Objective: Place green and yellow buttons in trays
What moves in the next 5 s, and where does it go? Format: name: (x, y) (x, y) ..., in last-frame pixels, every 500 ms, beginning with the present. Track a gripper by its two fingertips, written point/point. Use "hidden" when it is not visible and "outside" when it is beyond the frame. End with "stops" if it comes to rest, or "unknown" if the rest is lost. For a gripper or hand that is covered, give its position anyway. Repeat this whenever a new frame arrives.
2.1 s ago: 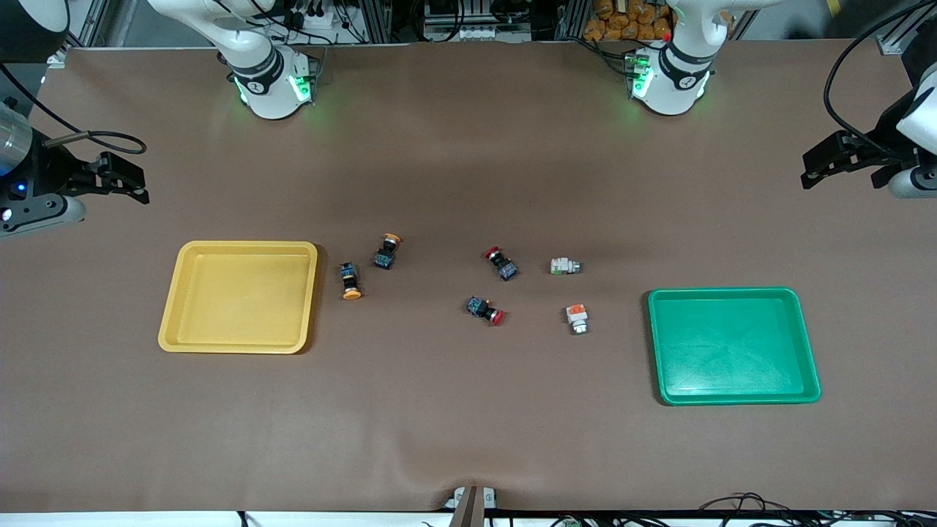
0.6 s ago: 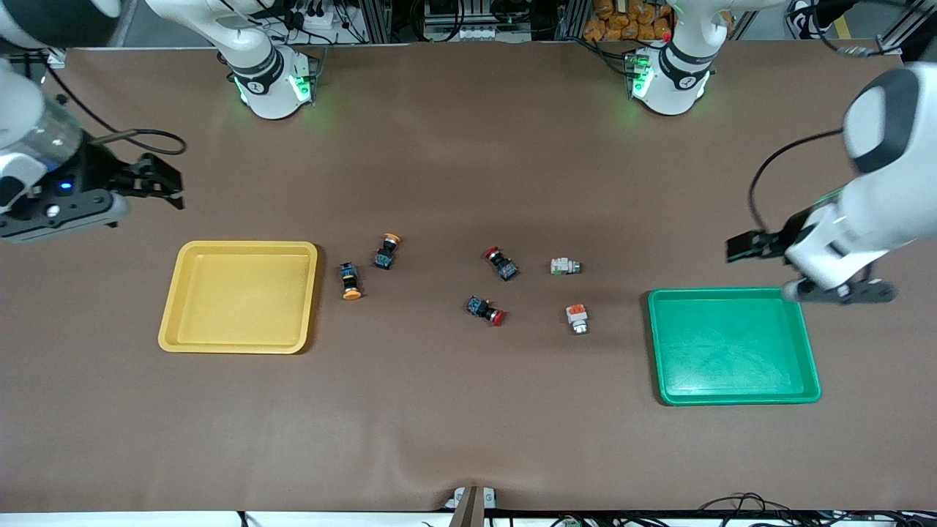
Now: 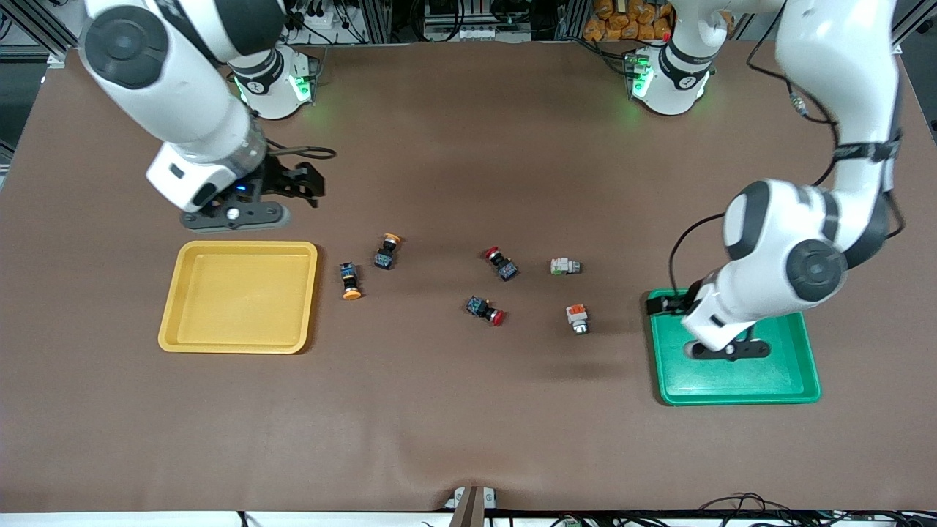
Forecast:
robot's left gripper: (653, 313)/(697, 311) (618, 336)/(659, 332) (578, 341)/(617, 336) (559, 336)/(598, 331) (559, 330)/(596, 324) (556, 320)/(591, 314) (566, 321)/(582, 318) (586, 341)/(603, 337) (635, 342)/(652, 339) (677, 337)/(695, 336) (681, 331)/(699, 331)
robot's right gripper: (258, 207)/(313, 202) (304, 251)/(349, 248) (321, 269)/(362, 267) (330, 276)/(369, 273) (333, 272)/(371, 268) (332, 276)/(369, 272) (331, 280)/(368, 274) (328, 284)/(365, 278) (331, 288)/(367, 282) (344, 290)/(357, 288) (343, 288)/(356, 286)

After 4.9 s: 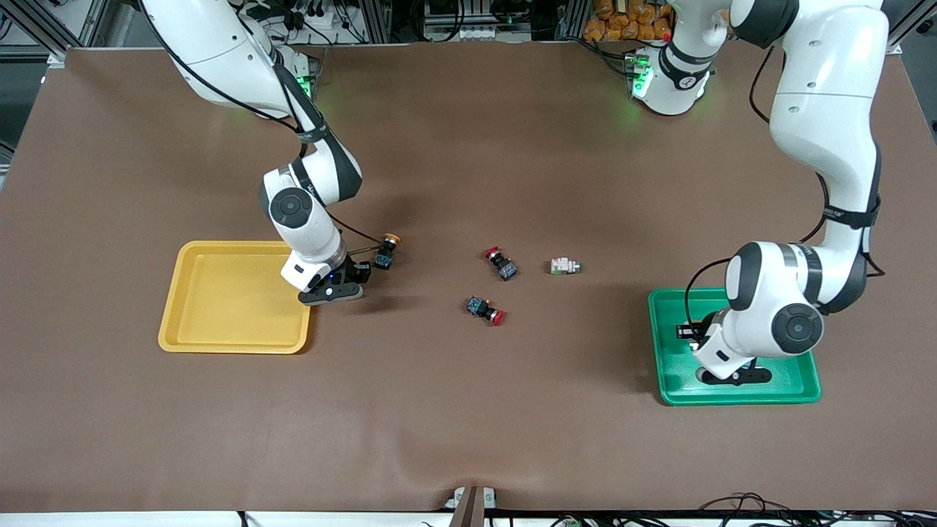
black push button with yellow cap: (350, 281) (336, 274) (298, 268) (237, 283) (221, 286) (230, 293) (237, 300) stops
robot's left gripper: (683, 333)/(701, 332) (677, 333)/(709, 333) (649, 326)/(691, 327) (587, 297)/(628, 298) (541, 263)/(580, 266) (546, 259)/(584, 261) (543, 265)/(581, 268) (547, 265)/(583, 268) (550, 266)/(576, 268) (558, 277)/(585, 277) (605, 307)/(634, 305)
robot's right gripper: (344, 290)/(357, 288) (335, 280)/(349, 278) (293, 288)/(307, 285) (241, 295)/(254, 291) (218, 293)/(232, 288) (229, 302)/(243, 297) (237, 310)/(250, 305) (238, 311)/(251, 306) (225, 317)/(256, 303) (224, 308)/(257, 293) (215, 295)/(252, 277)

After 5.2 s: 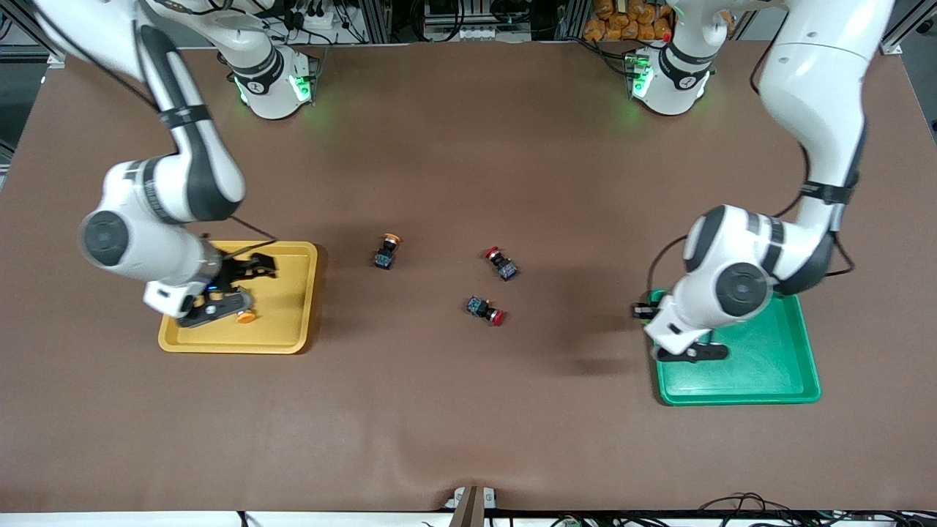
black push button with yellow cap: (387, 250) (387, 250) (387, 250) (387, 250) (387, 250) (387, 250) (387, 250) (383, 245) (380, 239) (375, 234) (329, 243)
robot's left gripper: (641, 316)/(670, 315) (698, 326)/(728, 327) (720, 329)/(749, 332) (723, 336)/(764, 341) (735, 347)/(779, 349) (759, 351)/(808, 351) (760, 305)/(814, 307) (769, 234)/(829, 230) (782, 160)/(843, 156) (792, 178)/(852, 176) (795, 183)/(856, 186)
robot's right gripper: (235, 288)/(274, 274) (320, 261)/(360, 255) (358, 251)/(397, 247) (380, 247)/(415, 243) (378, 250)/(413, 246) (374, 252)/(409, 249) (378, 255)/(407, 252) (384, 257)/(400, 255) (383, 250)/(399, 250) (370, 235)/(387, 235) (339, 247)/(357, 244)

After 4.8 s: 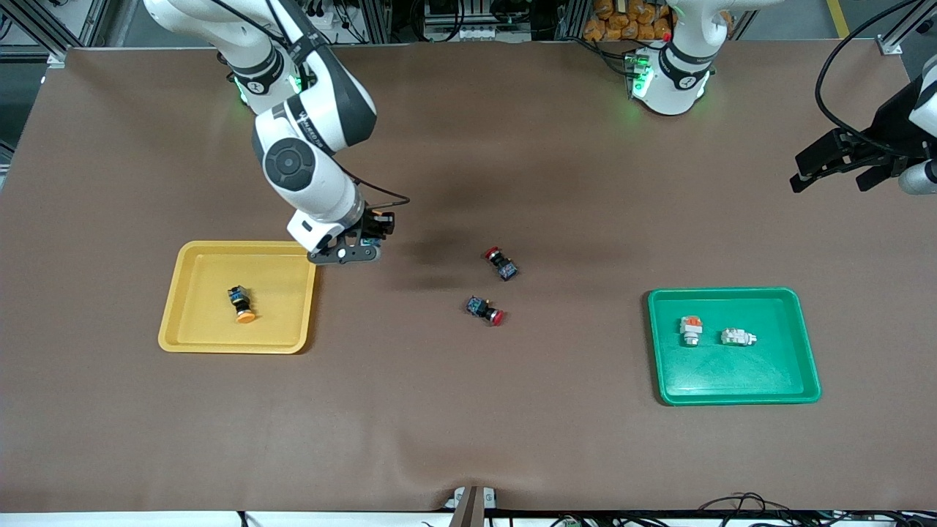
black push button with yellow cap: (370, 231) (274, 259) (238, 264) (251, 289) (261, 299) (266, 305) stops
robot's right gripper: (364, 236)/(382, 235) (276, 263)/(294, 258) (230, 267)/(248, 261) (249, 296)/(265, 290) (254, 307)/(270, 301) (261, 313)/(276, 306) (255, 318)/(281, 307) (250, 319)/(286, 304) (237, 310)/(274, 292) (202, 291)/(244, 272) (180, 260)/(227, 242)

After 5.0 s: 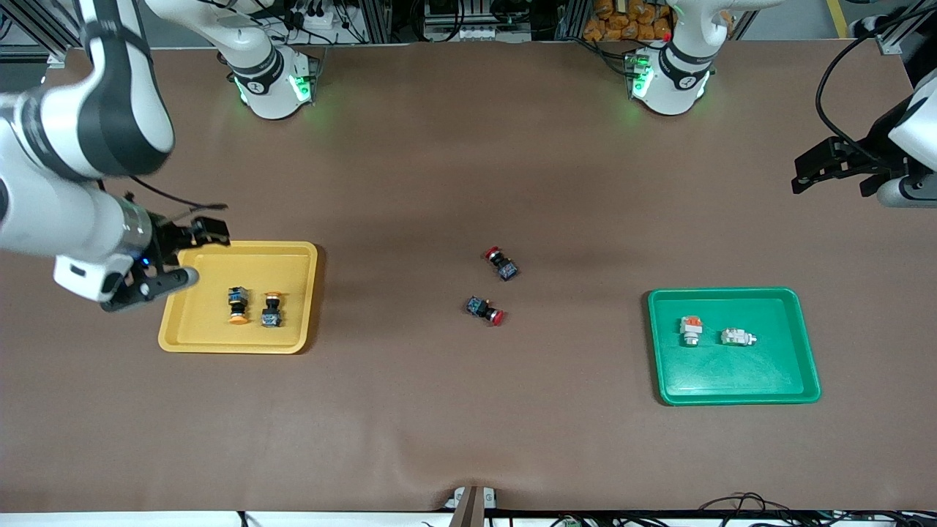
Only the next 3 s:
robot's right gripper: (179, 259)/(226, 240) (159, 215)/(212, 201) (102, 201)/(156, 192) (85, 204)/(140, 192) (81, 207)/(137, 192) (39, 225)/(102, 207) (27, 232)/(95, 219)

